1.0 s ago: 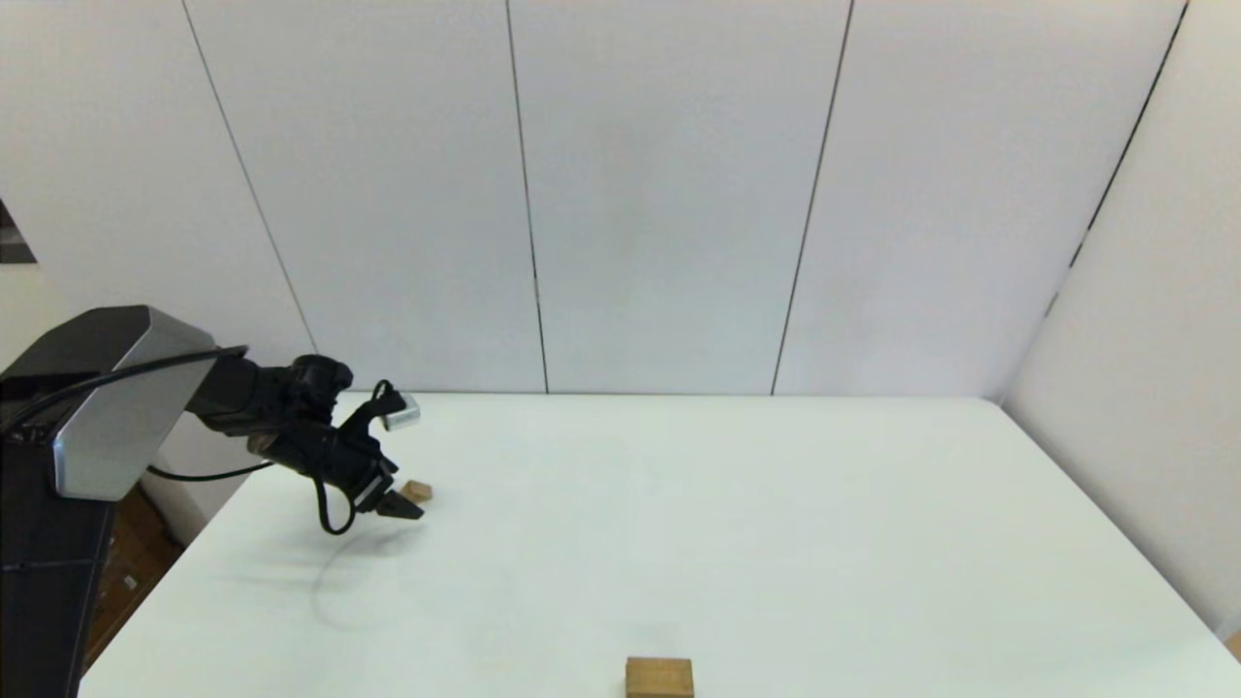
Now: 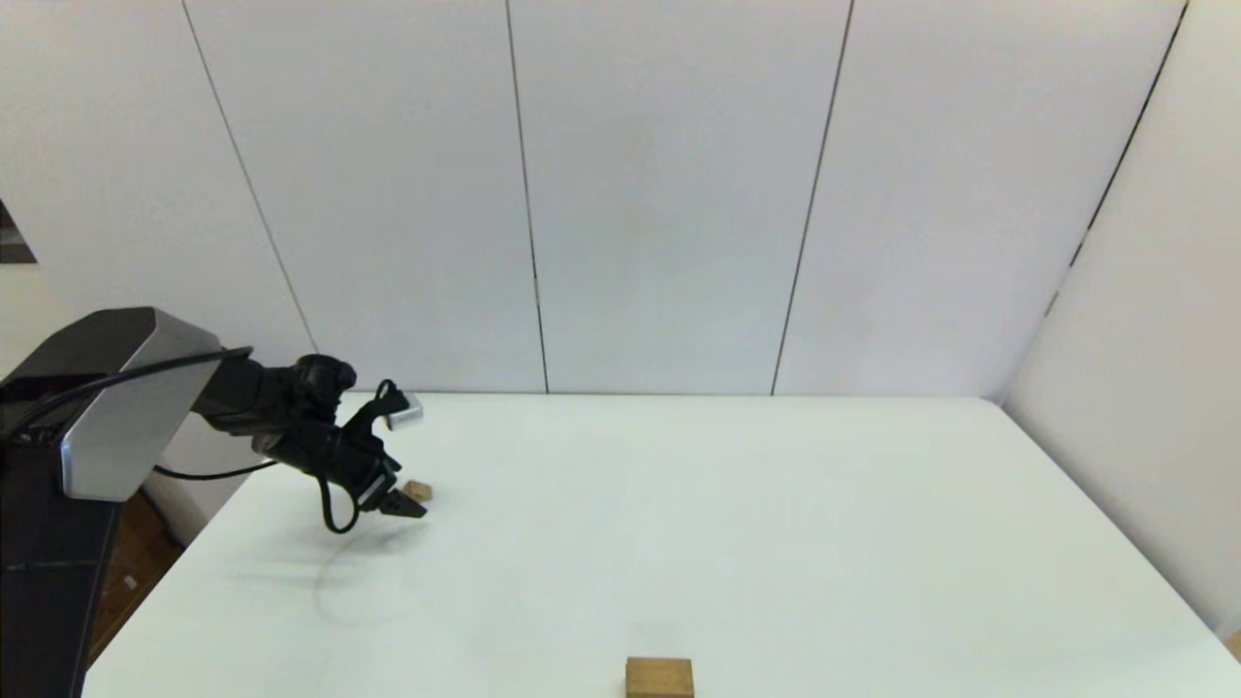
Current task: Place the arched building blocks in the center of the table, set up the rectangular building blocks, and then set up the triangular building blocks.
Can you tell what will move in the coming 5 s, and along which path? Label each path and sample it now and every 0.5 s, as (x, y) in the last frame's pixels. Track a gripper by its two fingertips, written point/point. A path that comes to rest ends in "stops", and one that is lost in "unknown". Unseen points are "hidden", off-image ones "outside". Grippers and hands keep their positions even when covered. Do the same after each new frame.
triangular wooden block: (417, 493) (417, 493) (417, 493) (411, 495) (415, 471) (500, 515) (584, 558) (663, 603) (666, 661) (668, 682) (662, 684)
black robot gripper: (401, 471)/(427, 512) (405, 474)/(429, 513) (411, 477)/(431, 508) (415, 483)/(427, 495) (421, 459)/(431, 473) (505, 501)/(514, 521) (589, 543)/(598, 570) (667, 585)/(677, 619) (665, 644)/(678, 678) (666, 665)/(681, 695) (661, 667)/(678, 696)

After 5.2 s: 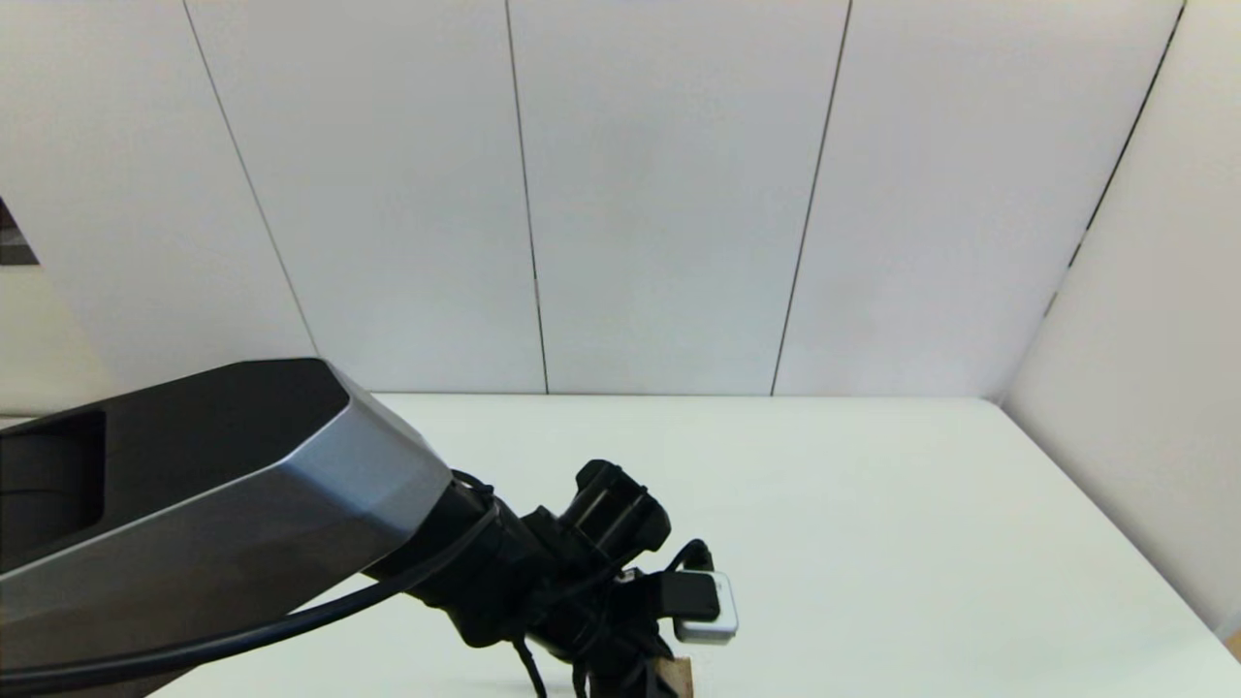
black robot gripper: (657, 667)/(675, 696) (657, 663)/(674, 695) (665, 655)/(683, 690) (660, 646)/(680, 692) (641, 622)/(668, 680) (535, 504)/(588, 578) (429, 385)/(507, 475) (359, 306)/(454, 407) outside outside outside

